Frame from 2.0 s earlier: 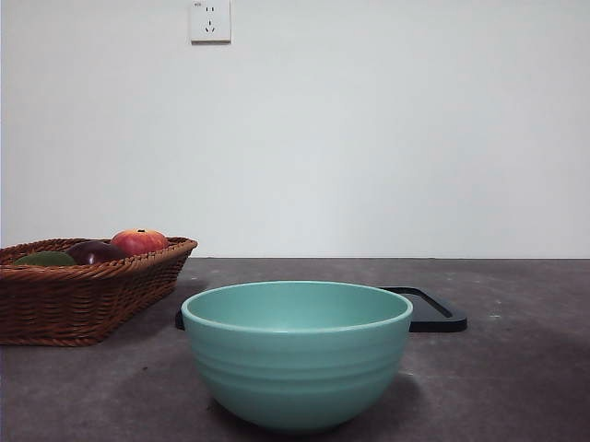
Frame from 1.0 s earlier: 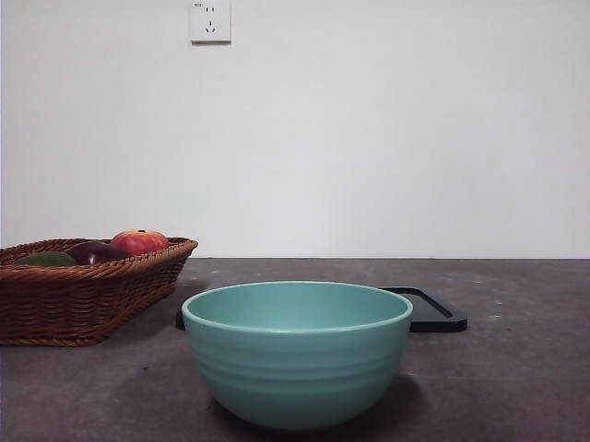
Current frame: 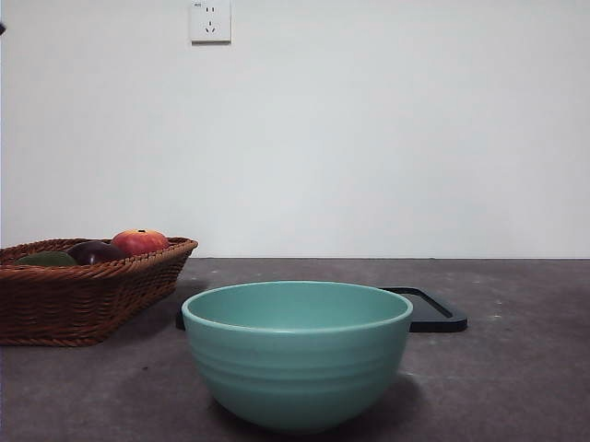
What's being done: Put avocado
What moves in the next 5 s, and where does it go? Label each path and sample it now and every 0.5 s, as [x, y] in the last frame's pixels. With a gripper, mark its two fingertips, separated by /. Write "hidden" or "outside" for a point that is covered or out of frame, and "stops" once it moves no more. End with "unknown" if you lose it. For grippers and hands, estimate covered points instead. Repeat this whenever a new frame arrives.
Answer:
green avocado: [44, 282] [44, 282] [44, 282] [44, 282] [43, 274] [57, 216] [174, 102] [269, 194] [294, 298] [294, 338] [295, 344]
left gripper: [3, 29]/[74, 0] outside [0, 193]/[69, 172] [8, 277]/[99, 272] [9, 283]/[81, 280] [27, 226]/[93, 219] [135, 120]/[218, 98] [232, 204]/[314, 201] [261, 306]/[341, 317] [251, 340]/[356, 341] [262, 213]/[384, 172]
right gripper: outside [479, 0]/[537, 16] [479, 0]/[537, 16] [479, 0]/[537, 16] [479, 0]/[537, 15] [480, 0]/[537, 16] [483, 0]/[542, 22] [492, 0]/[551, 17] [497, 0]/[556, 11] stops

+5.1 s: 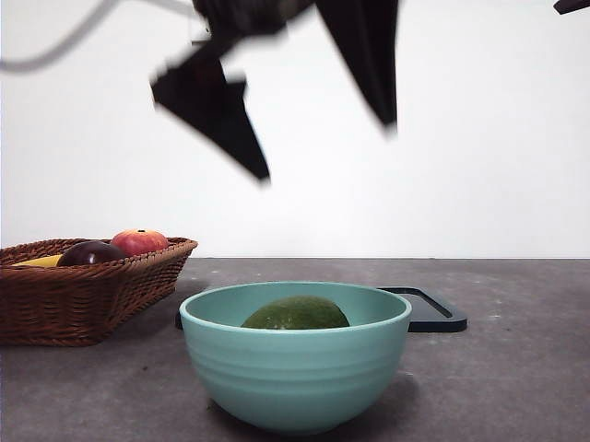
green avocado: [296, 344] [296, 344] [296, 344] [297, 344] [300, 319] [301, 255] [309, 275] stops
teal bowl: [296, 356] [296, 356] [296, 356] [297, 356] [301, 330] [302, 262] [309, 276] stops
right gripper: [498, 0]/[557, 9] [506, 1]/[573, 28] [431, 38]/[518, 110] [365, 268]/[467, 297] [384, 317]/[427, 330] [369, 247]/[377, 249] [360, 262]/[366, 269] [388, 143]/[478, 143] outside outside outside

